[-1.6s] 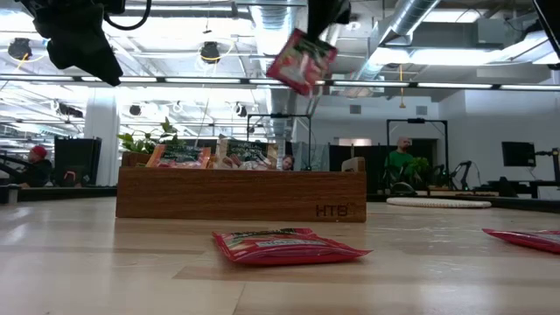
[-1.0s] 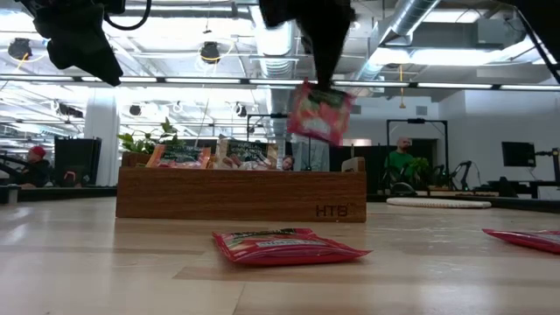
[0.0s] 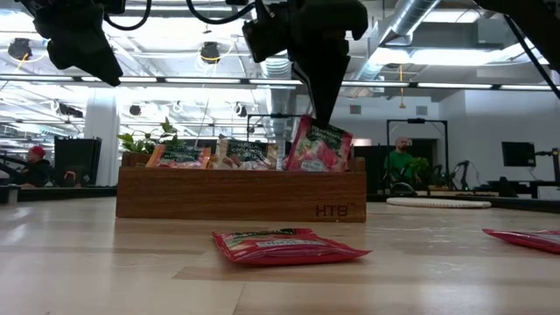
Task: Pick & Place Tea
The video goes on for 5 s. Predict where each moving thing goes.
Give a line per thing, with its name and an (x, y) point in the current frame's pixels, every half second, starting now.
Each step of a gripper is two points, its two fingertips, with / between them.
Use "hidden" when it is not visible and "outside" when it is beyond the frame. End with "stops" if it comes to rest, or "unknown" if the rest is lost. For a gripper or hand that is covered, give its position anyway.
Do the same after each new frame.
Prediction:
red tea packet: (319, 148) (314, 168) (309, 185) stops
red tea packet: hidden hidden hidden hidden hidden hidden hidden hidden hidden (511, 160) (411, 105)
robot's left gripper: (120, 85)/(121, 77) (120, 85)/(121, 77) (110, 86)/(110, 78) (94, 85)/(92, 74) (101, 85)/(100, 74) (102, 83)/(102, 72) (102, 83)/(102, 72) (99, 83)/(99, 71) (100, 82)/(100, 71) (101, 82)/(101, 71) (106, 81)/(106, 70)
robot's right gripper: (322, 124)/(322, 124) (321, 124)/(320, 125) (323, 118)/(321, 119) (421, 70)/(417, 74) outside outside outside outside outside (513, 143)/(513, 143) (409, 82)/(409, 82)

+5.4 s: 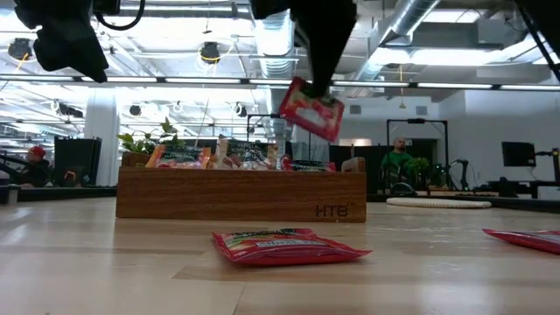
red tea packet: (309, 185) (309, 185) (309, 185) (309, 185) (322, 185) (335, 185) stops
red tea packet: (312, 109) (309, 131) (308, 140) (309, 139) (323, 150) (337, 161) (340, 168) (340, 181) (339, 186) stops
wooden tea organizer box: (242, 192) (242, 192) (242, 192) (242, 192) (256, 193) (271, 193) stops
robot's left gripper: (106, 80)/(106, 69) (107, 80)/(107, 69) (107, 80)/(107, 68) (107, 80)/(107, 68) (106, 80)/(106, 68) (106, 80)/(106, 68) (108, 80)/(107, 68) (108, 79)/(108, 68) (108, 79)/(108, 68) (111, 76)/(111, 63) (119, 64)/(120, 49)
robot's right gripper: (319, 93)/(319, 93) (314, 113)/(314, 113) (312, 123)/(312, 123) (313, 122)/(313, 122) (315, 121)/(315, 121) (340, 145)/(340, 145) (339, 145)/(339, 145) (340, 143)/(336, 143) (336, 47)/(334, 54) outside outside

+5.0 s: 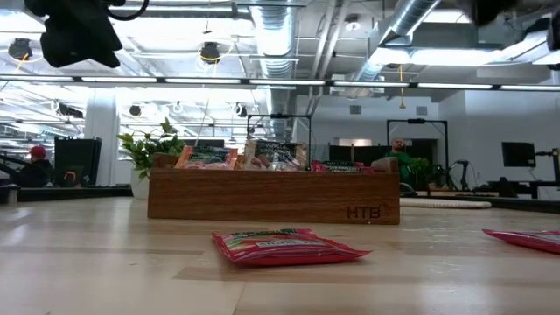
red tea packet: (539, 241) (539, 241) (539, 241) (539, 241) (543, 238) (550, 236) (542, 189) (459, 110) (357, 104) (342, 121) (345, 138)
robot's left gripper: (119, 64)/(120, 49) (118, 63)/(114, 49) (133, 57)/(128, 46) (129, 19)/(122, 3) (109, 29)/(101, 14) (107, 49)/(99, 36) stops
robot's right gripper: outside outside outside outside outside outside outside (443, 59)/(443, 59) (347, 80)/(347, 80) (340, 89)/(340, 89) (343, 115)/(343, 115)

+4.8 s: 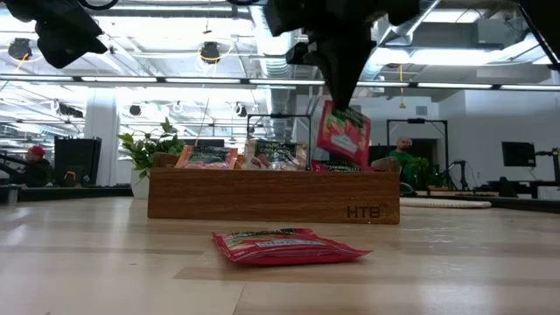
red tea packet: (344, 135) (347, 143) (350, 146) (345, 172) (342, 186) stops
red tea packet: (287, 247) (287, 247) (287, 247) (287, 247) (287, 247) (287, 247) (287, 247) (288, 247) (310, 246) (388, 245) (435, 244)
robot's left gripper: (106, 50)/(101, 35) (107, 56)/(102, 42) (107, 60)/(102, 46) (107, 60)/(102, 47) (107, 60)/(102, 47) (107, 60)/(102, 47) (105, 61)/(99, 47) (104, 61)/(98, 47) (101, 62)/(94, 47) stops
robot's right gripper: (341, 107)/(341, 107) (344, 121)/(344, 121) (346, 122)/(346, 122) (349, 121)/(343, 122) (347, 103)/(340, 109) outside (251, 90)/(256, 110) (225, 187)/(242, 195) (245, 238)/(263, 238) (358, 241)/(364, 234) (361, 119)/(366, 123)

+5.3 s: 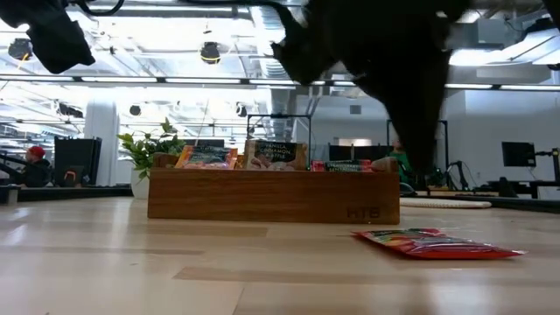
red tea packet: (435, 244) (435, 244) (478, 248) (522, 251) (530, 252) (530, 252) (532, 254) (534, 254) (532, 254) (530, 254) (527, 247)
robot's right gripper: (416, 168)/(415, 164) (436, 231)/(434, 221) (521, 258)/(509, 243) (526, 167)/(516, 162) outside/(533, 195) (528, 216)/(498, 205) (518, 239)/(489, 228) (529, 229)/(496, 220) (556, 242)/(517, 234) (558, 263)/(526, 255) (548, 258)/(545, 257)

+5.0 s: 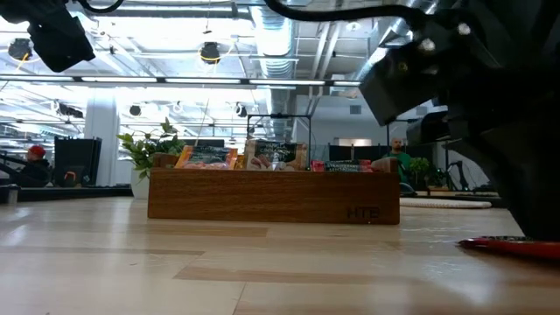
red tea packet: (527, 247) (466, 128) (390, 116) (346, 121) (349, 144) (347, 146) (345, 147) (345, 171) (345, 177) (348, 178) (352, 180)
robot's right gripper: (548, 258)/(545, 257) (472, 107)/(472, 107) (360, 86)/(360, 86) (358, 94)/(358, 94) (361, 123)/(361, 123) (358, 124)/(358, 124) (355, 125)/(355, 125) (353, 128)/(349, 126) (333, 130)/(332, 129) (335, 139)/(334, 139) (342, 155)/(342, 155)

